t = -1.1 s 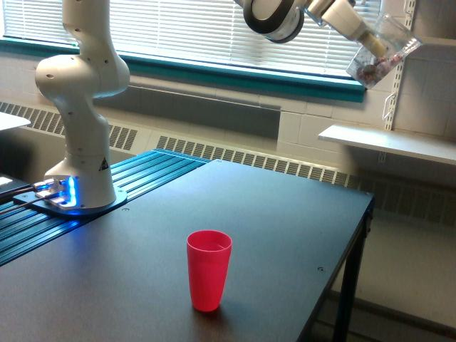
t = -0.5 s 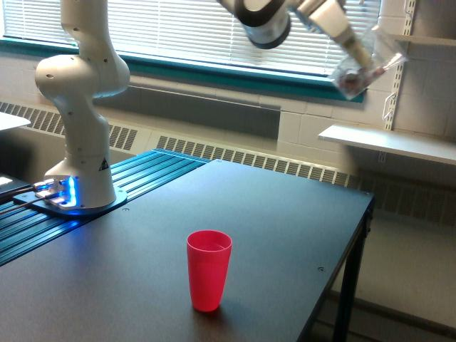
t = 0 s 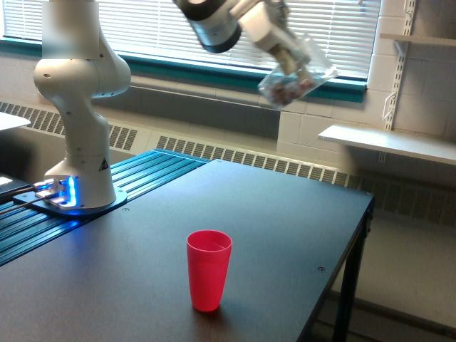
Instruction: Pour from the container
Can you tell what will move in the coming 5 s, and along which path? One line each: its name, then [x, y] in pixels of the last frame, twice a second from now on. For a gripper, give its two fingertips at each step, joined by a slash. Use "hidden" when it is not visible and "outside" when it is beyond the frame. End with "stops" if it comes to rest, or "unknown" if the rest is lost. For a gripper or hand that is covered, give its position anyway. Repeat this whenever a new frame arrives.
clear plastic cup: [299, 73] [254, 93] [210, 112] [192, 129] [183, 158] [171, 179] [162, 189] [161, 202] [166, 207] [170, 209] [172, 208]
wrapped candy: [304, 85] [257, 108] [209, 131] [190, 148] [181, 174] [169, 194] [165, 206] [171, 219] [178, 224] [182, 228] [184, 227]
cluster of wrapped candies: [286, 92] [240, 112] [194, 131] [174, 147] [165, 171] [152, 190] [143, 197] [144, 207] [148, 212] [152, 214] [155, 211]
gripper: [303, 75]/[304, 76] [250, 97]/[253, 97] [205, 120]/[209, 120] [191, 132]/[194, 133] [184, 159]/[187, 160] [172, 181]/[174, 182] [161, 187]/[163, 189] [162, 200]/[164, 201] [166, 206]/[168, 207] [171, 209]/[172, 210] [176, 207]/[177, 208]

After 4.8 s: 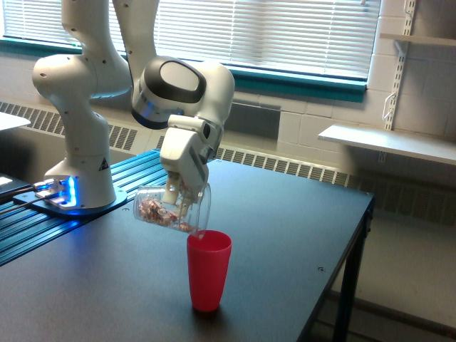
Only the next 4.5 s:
clear plastic cup: [173, 209] [171, 207] [166, 208] [183, 202] [185, 203] [183, 200] [180, 198] stops
wrapped candy: [185, 227] [182, 227] [177, 230] [213, 230] [247, 289] [234, 299] stops
cluster of wrapped candies: [156, 212] [154, 210] [148, 209] [171, 205] [175, 207] [175, 204] [185, 212] [185, 214] hidden hidden
gripper: [175, 208]/[176, 210] [173, 206]/[174, 208] [166, 207]/[167, 208] [185, 200]/[186, 202] [187, 201]/[188, 203] [184, 200]/[185, 201] [181, 197]/[182, 199] stops

